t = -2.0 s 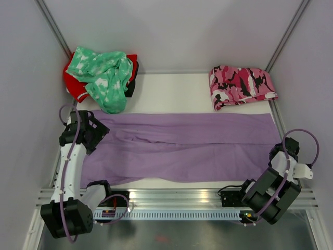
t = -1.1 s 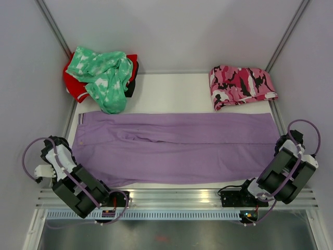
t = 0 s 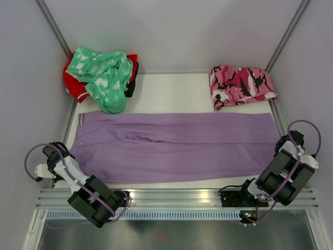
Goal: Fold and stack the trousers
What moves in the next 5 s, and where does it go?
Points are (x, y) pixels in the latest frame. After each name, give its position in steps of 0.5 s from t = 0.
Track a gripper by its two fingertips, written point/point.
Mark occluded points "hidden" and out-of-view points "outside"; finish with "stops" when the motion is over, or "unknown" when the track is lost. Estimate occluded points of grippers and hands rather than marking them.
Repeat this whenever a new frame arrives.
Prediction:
purple trousers: (173, 146) (175, 133) (174, 131) (172, 129) stops
green and white tie-dye garment: (103, 76) (103, 76) (103, 76) (103, 76) (103, 76) (103, 76) (103, 76) (103, 76) (102, 73) stops
robot's left gripper: (74, 176)/(74, 176) (65, 140)/(65, 140) (71, 125)/(71, 125) (71, 114)/(71, 114) (75, 117)/(75, 117) (63, 118)/(73, 106) (85, 98)/(93, 92) (101, 105)/(108, 102) (103, 70)/(103, 70) (102, 58)/(102, 58) (98, 70)/(111, 62)
robot's right gripper: (279, 172)/(279, 172) (282, 143)/(282, 143) (277, 130)/(277, 130) (270, 118)/(270, 118) (265, 115)/(265, 115) (267, 101)/(277, 110) (240, 85)/(251, 89) (230, 102)/(240, 106) (228, 103)/(238, 107) (226, 105)/(236, 109) (227, 89)/(243, 93)

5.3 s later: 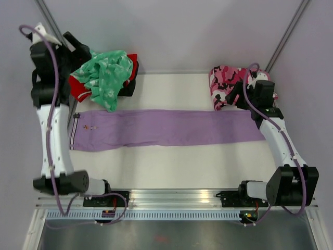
purple trousers: (171, 128) (171, 128) (171, 128) (171, 130) (171, 137) (171, 140) (171, 140) (171, 140) (167, 140) (156, 140) (146, 140)
robot's left gripper: (72, 59)/(89, 48) (113, 130)/(121, 124) (109, 122)/(118, 115) (108, 130)/(118, 124) (104, 142)/(114, 136) (98, 111)/(114, 104) (109, 112)/(125, 107) (113, 116)/(129, 111) (113, 116)/(129, 111) (110, 114)/(127, 109) (107, 121)/(124, 115)
robot's right gripper: (226, 97)/(239, 100) (221, 115)/(231, 118) (223, 117)/(235, 121) (225, 120)/(238, 126) (226, 129)/(239, 135) (245, 111)/(260, 119) (268, 133)/(282, 144) (271, 137)/(279, 143) (270, 134)/(270, 134) (221, 121)/(221, 121) (177, 132)/(177, 132)

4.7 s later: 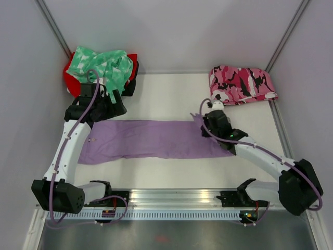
purple trousers: (152, 140) (143, 140) (140, 140) (140, 140) (140, 140) (140, 141) (140, 141) (140, 141) (150, 139) (176, 134) (156, 135)
robot's left gripper: (109, 115)/(126, 110) (107, 123)/(124, 117) (103, 126)/(120, 120) (109, 130)/(125, 124) (138, 136)/(153, 133) (152, 152)/(152, 152) (146, 137)/(159, 136) (121, 137)/(135, 131) (114, 140)/(128, 133) (109, 138)/(123, 131) (94, 142)/(107, 131)
robot's right gripper: (202, 127)/(202, 127) (168, 130)/(168, 130) (155, 134)/(155, 134) (139, 129)/(152, 125) (189, 132)/(199, 133) (197, 142)/(201, 143) (200, 117)/(213, 119) (204, 138)/(214, 141) (213, 137)/(213, 137) (241, 116)/(241, 116) (171, 108)/(171, 108)

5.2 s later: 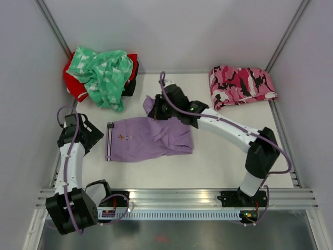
purple trousers: (150, 135) (142, 138) (138, 138) (135, 137) (135, 137) (135, 137) (135, 138) (146, 137) (166, 134) (157, 135) (155, 136)
robot's left gripper: (89, 150)/(101, 137) (87, 153)/(96, 139) (89, 154)/(97, 140) (99, 128)/(111, 118) (108, 140)/(123, 134) (114, 142)/(117, 141) (115, 134)/(115, 134) (129, 135)/(129, 135) (147, 128)/(147, 128) (129, 128)/(129, 128) (127, 133)/(127, 133)
robot's right gripper: (150, 115)/(150, 115) (124, 128)/(124, 128) (100, 131)/(111, 131) (146, 106)/(160, 106) (171, 129)/(184, 130) (168, 132)/(179, 134) (163, 129)/(170, 131) (181, 131)/(181, 131) (203, 123)/(206, 124) (193, 122)/(204, 124) (182, 146)/(194, 148)

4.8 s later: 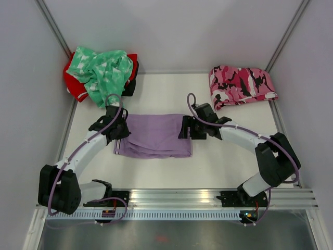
purple trousers: (155, 136) (155, 136) (164, 132) (166, 135) (165, 135) (164, 135) (164, 135) (164, 135) (165, 135) (170, 127) (192, 93)
robot's left gripper: (127, 133)/(127, 133) (127, 133)/(127, 133) (139, 130)/(139, 130) (132, 143)/(132, 143) (124, 147)/(137, 143) (139, 131)/(139, 131) (139, 152)/(140, 152) (122, 129)/(137, 123) (124, 144)/(136, 139) (138, 136)/(138, 136) (159, 100)/(159, 100)
robot's right gripper: (179, 137)/(191, 138) (183, 144)/(183, 144) (200, 125)/(200, 125) (199, 136)/(208, 137) (190, 127)/(196, 127) (189, 147)/(189, 147) (184, 137)/(191, 137) (189, 124)/(202, 123) (188, 131)/(196, 131) (194, 129)/(194, 129) (205, 77)/(205, 77)

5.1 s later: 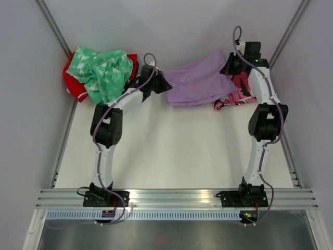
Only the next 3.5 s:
purple trousers: (199, 81) (227, 80) (239, 76) (247, 79) (247, 83) (247, 84) (246, 84) (245, 81)
robot's left gripper: (172, 88)/(172, 88) (197, 83)/(197, 83) (208, 74)/(208, 74) (198, 85)/(203, 81) (193, 88)/(202, 83) (176, 119)/(189, 118) (157, 135)/(170, 134) (154, 135)/(168, 134)
robot's right gripper: (221, 72)/(221, 72) (253, 72)/(253, 72) (267, 68)/(267, 68) (275, 77)/(275, 77) (257, 67)/(273, 68) (226, 92)/(242, 91) (217, 108)/(227, 108) (208, 98)/(221, 99)

